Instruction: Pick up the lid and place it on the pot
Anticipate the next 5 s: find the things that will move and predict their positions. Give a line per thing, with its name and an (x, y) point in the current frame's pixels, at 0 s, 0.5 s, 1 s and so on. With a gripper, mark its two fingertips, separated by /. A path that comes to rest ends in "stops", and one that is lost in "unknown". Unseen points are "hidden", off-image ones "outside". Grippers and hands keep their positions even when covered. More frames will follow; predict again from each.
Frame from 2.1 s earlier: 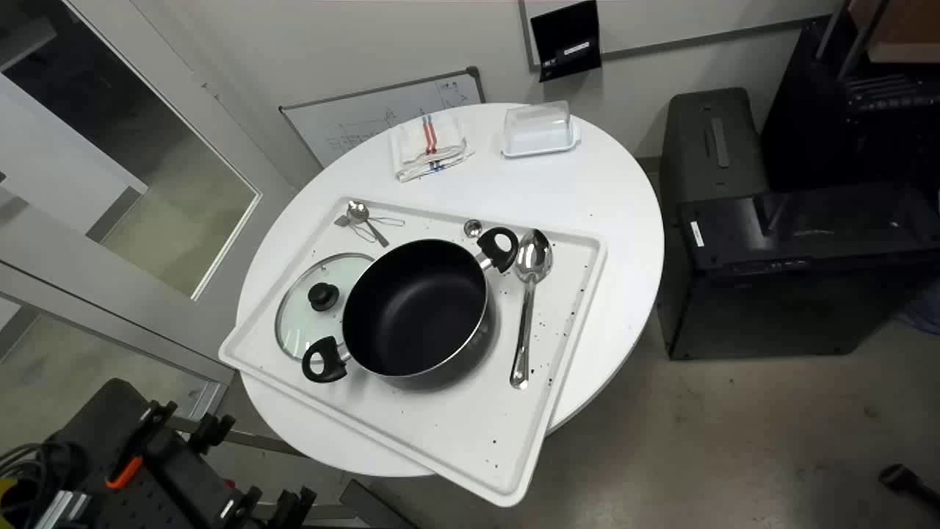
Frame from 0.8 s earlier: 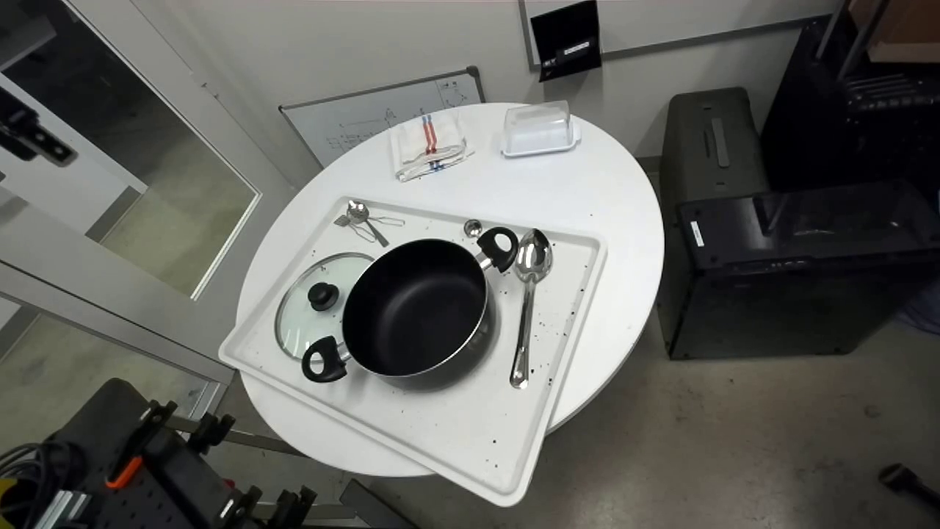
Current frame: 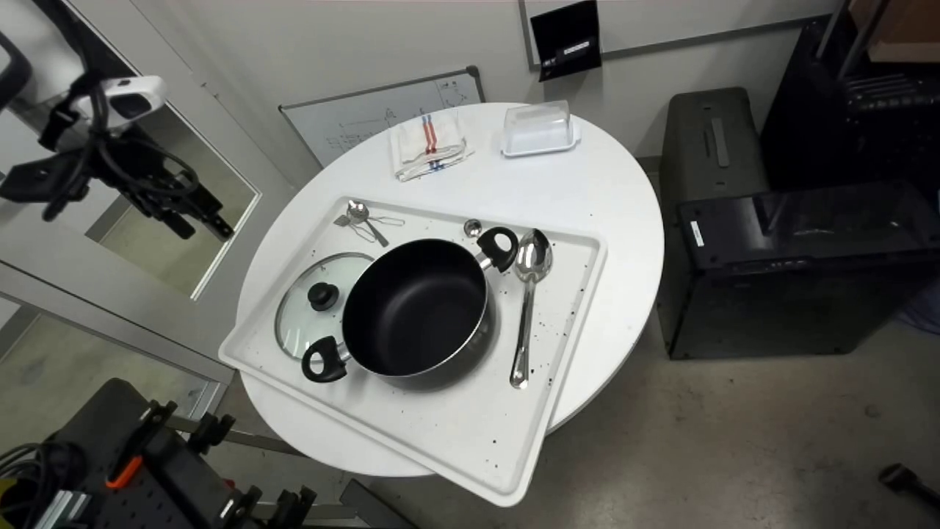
glass lid with black knob: (329, 307) (329, 307) (329, 307) (329, 307) (329, 307) (329, 307) (323, 303) (305, 291) (288, 280) (277, 270) (288, 270)
gripper: (232, 238)/(196, 236) (278, 265)/(243, 261) (306, 285)/(273, 281) (324, 296)/(293, 292) (336, 294)/(306, 291) (334, 294)/(315, 292) (332, 290)/(316, 289) (321, 279)/(305, 278) (298, 262)/(280, 261) (274, 251)/(257, 251) (290, 249)/(273, 246)

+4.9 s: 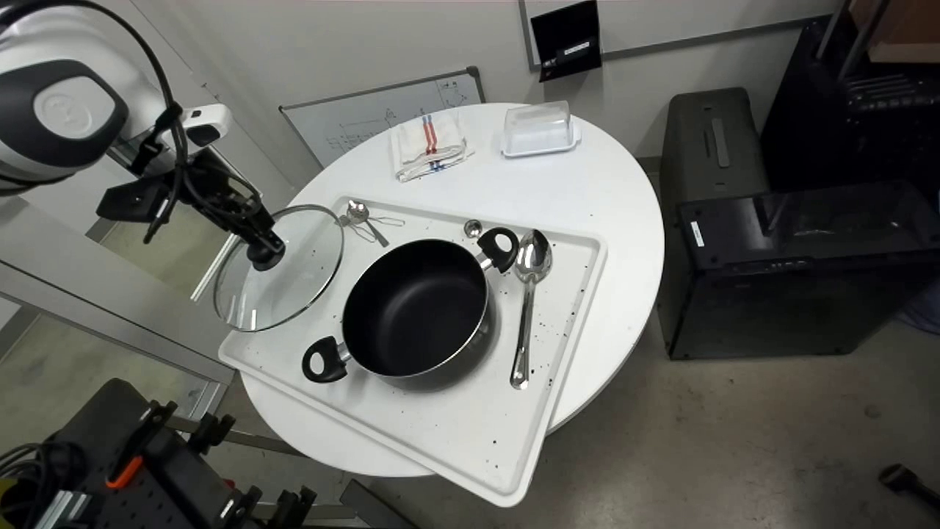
glass lid with black knob: (278, 267) (316, 278) (347, 295) (372, 305) (387, 302) (402, 300) (411, 299) stops
gripper: (281, 248)/(264, 246) (318, 260)/(302, 254) (353, 279)/(338, 268) (378, 294)/(366, 277) (402, 290)/(391, 273) (413, 289)/(402, 272) (412, 289)/(401, 272) (412, 293)/(402, 275) (416, 299)/(407, 280) stops

